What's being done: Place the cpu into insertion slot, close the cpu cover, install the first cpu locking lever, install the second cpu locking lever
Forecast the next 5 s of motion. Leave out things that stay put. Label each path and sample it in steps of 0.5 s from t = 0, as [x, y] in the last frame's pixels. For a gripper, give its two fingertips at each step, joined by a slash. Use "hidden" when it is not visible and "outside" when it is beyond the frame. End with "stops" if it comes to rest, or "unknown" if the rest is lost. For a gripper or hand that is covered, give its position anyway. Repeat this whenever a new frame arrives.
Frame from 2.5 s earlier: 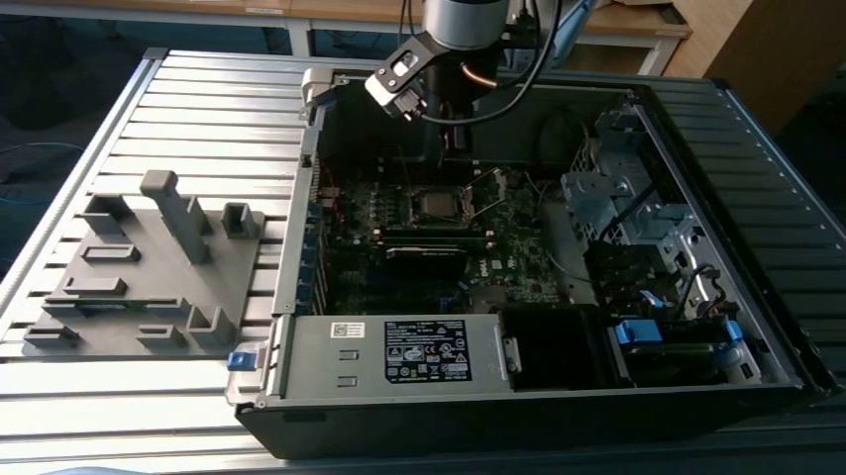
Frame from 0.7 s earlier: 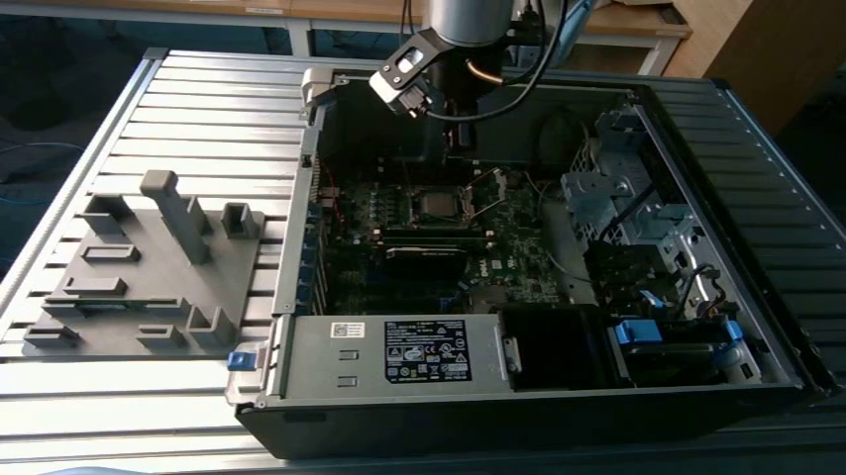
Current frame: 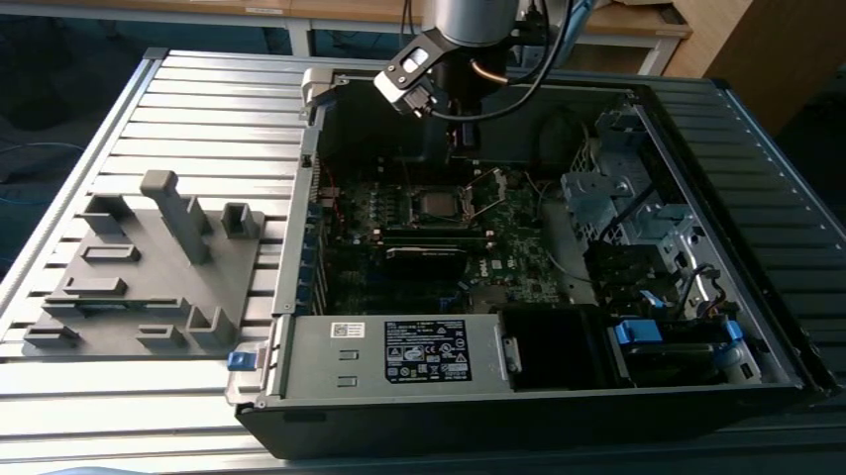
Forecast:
gripper: [457, 170]/[457, 169] [459, 170]/[459, 169] [459, 169]/[459, 169] [461, 169]/[461, 169] [463, 169]/[463, 168] [468, 168]/[468, 168] [474, 168]/[474, 167] [481, 167]/[481, 166] [488, 166]/[487, 165] [495, 165]/[495, 164] [503, 164]/[503, 164]

